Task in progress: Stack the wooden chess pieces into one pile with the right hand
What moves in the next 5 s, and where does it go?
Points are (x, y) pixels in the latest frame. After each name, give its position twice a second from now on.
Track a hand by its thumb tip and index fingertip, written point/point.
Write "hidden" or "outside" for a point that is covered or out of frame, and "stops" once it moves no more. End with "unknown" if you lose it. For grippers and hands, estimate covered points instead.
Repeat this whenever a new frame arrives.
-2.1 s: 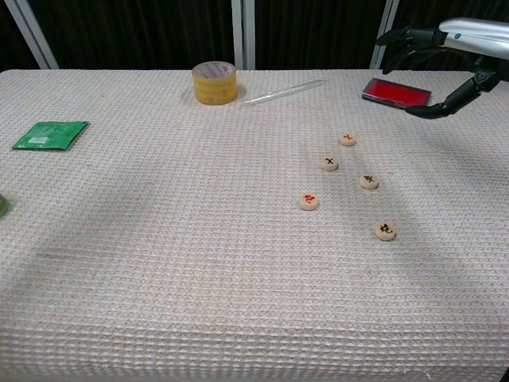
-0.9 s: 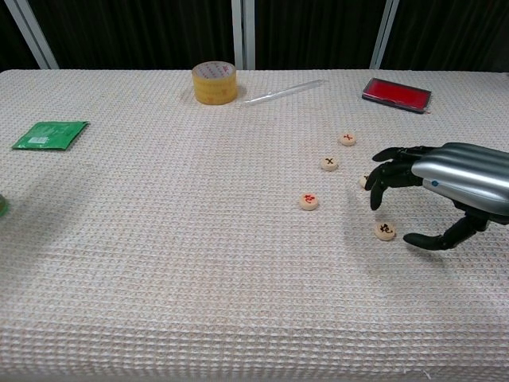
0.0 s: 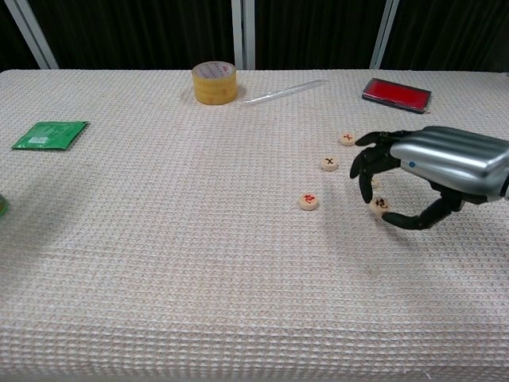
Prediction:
wooden chess piece with black cannon character: (379, 206) (330, 188) (311, 196) stops
wooden chess piece with black soldier character: (369, 181) (369, 181) (369, 181) (369, 181) hidden (369, 181) (369, 181) (361, 177) (342, 166) (320, 185) (313, 190)
right robot hand: (383, 216)/(368, 201) (334, 197)/(320, 185) (315, 205)/(302, 194) (314, 204)/(300, 194) (313, 206)/(295, 192) (352, 191)/(326, 168) (379, 191)/(359, 169) (366, 186)/(351, 171) (347, 175)/(333, 161) (324, 194)/(310, 181) (318, 198)/(304, 186)

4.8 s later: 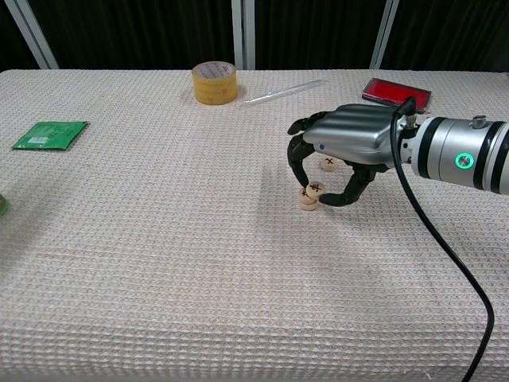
wooden chess piece with black cross: (329, 163) (329, 163) (329, 163) (329, 163) (329, 163) (329, 163) (328, 162) (321, 155) (315, 178) (310, 185) (308, 185)
right robot hand: (321, 198)/(307, 186) (315, 199)/(301, 186) (315, 199)/(296, 186) (326, 191)/(302, 174) (351, 166)/(327, 145) (337, 169)/(321, 154) (333, 167)/(322, 155) (327, 161)/(314, 149) (322, 184)/(307, 172) (318, 190)/(303, 178) (317, 190)/(300, 178)

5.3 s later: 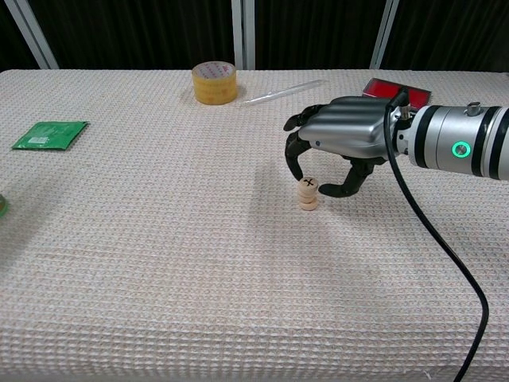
wooden chess piece with red cross: hidden (348, 139) (348, 139) (348, 139) (346, 138) (334, 127) (318, 165) (311, 177) (309, 179) stops
right robot hand: (320, 189)/(300, 178) (354, 154)/(328, 131) (363, 139)/(349, 125) (352, 143)/(341, 131) (348, 145)/(340, 134) (339, 134)/(328, 123) (325, 172)/(310, 160) (319, 183)/(303, 172) (316, 185)/(300, 174) (318, 184)/(299, 173) (321, 181)/(297, 169)

